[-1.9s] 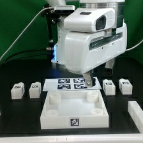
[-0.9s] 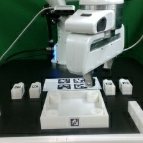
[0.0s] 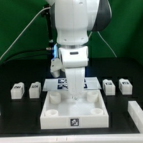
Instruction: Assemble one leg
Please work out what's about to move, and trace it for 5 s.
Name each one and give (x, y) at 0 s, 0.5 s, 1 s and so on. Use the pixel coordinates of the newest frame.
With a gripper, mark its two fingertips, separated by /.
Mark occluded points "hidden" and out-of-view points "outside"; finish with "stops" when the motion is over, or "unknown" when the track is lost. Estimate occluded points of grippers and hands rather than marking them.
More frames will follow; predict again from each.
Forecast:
white square tabletop: (74, 109) (74, 109) (75, 109) (76, 109) (84, 113) (104, 120) stops
gripper: (75, 97)/(74, 87) (75, 99)/(74, 91) (74, 96)/(74, 95) (74, 96)/(74, 95) (84, 100)/(84, 99) (100, 105)/(100, 104) (100, 106)/(100, 105) (101, 110)/(98, 101) (101, 111)/(98, 100) (102, 105)/(101, 95) (115, 87)/(125, 80)

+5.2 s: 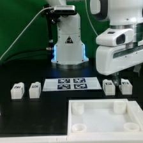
white table leg with tags: (126, 87) (126, 87) (126, 87) (126, 87) (126, 87) (126, 87) (126, 87) (126, 86) (125, 85) (124, 72) (122, 57)
gripper: (120, 84)/(134, 78) (117, 85)/(138, 81) (118, 83)/(138, 80) (121, 82)/(141, 79) (120, 84)/(140, 82) (118, 87)/(138, 85) (121, 87)/(136, 86) (124, 87)/(132, 86) (124, 87)/(132, 86) (121, 66)/(131, 64) (117, 54)/(128, 53)

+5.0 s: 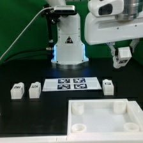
white table leg with tags: (122, 57) (129, 48) (129, 51) (130, 72) (131, 93) (131, 107) (133, 108) (133, 112) (134, 113) stops
gripper: (117, 54)/(128, 53) (125, 40)/(138, 38) (122, 42)/(135, 40) (123, 71)/(138, 69) (123, 90)/(136, 88) (122, 98)/(136, 96) (125, 99)/(138, 96) (124, 104)/(137, 101) (125, 104)/(139, 101) (117, 105)/outside (118, 105)/outside

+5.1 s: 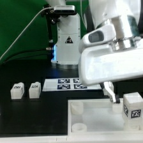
white table leg with tags: (133, 113) (133, 113) (133, 113) (133, 113) (133, 113) (129, 113) (129, 113) stops
gripper: (120, 101)/outside (122, 102)/outside (121, 107)/outside (125, 107)/outside (126, 106)/(140, 103) (121, 105)/(136, 106) (123, 103)/(134, 107) (129, 101)/(136, 106) (121, 100)/outside (110, 105)/(141, 104) (120, 104)/outside

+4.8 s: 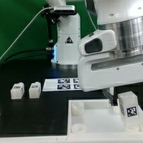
white table leg with tags: (129, 112) (130, 112) (131, 112) (132, 112) (132, 112) (133, 112) (135, 112) (133, 112) (133, 113) stops
gripper: (118, 105)/outside (126, 103)/(141, 102) (125, 102)/(135, 105) (125, 101)/(132, 106) (123, 100)/outside (121, 103)/outside (128, 103)/outside (124, 103)/(136, 105) (127, 101)/(134, 105) (123, 100)/outside (121, 104)/outside

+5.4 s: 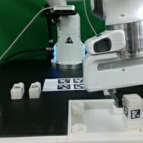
white table leg with tags: (133, 113) (134, 113) (129, 113) (133, 114) stops
gripper: (123, 106)/outside (128, 104)/outside (126, 104)/(134, 107) (131, 103)/(139, 108) (124, 102)/outside (122, 111)/outside (128, 112)/outside (124, 111)/(136, 115) (131, 107)/(134, 113) (126, 106)/(138, 114) (119, 107)/outside

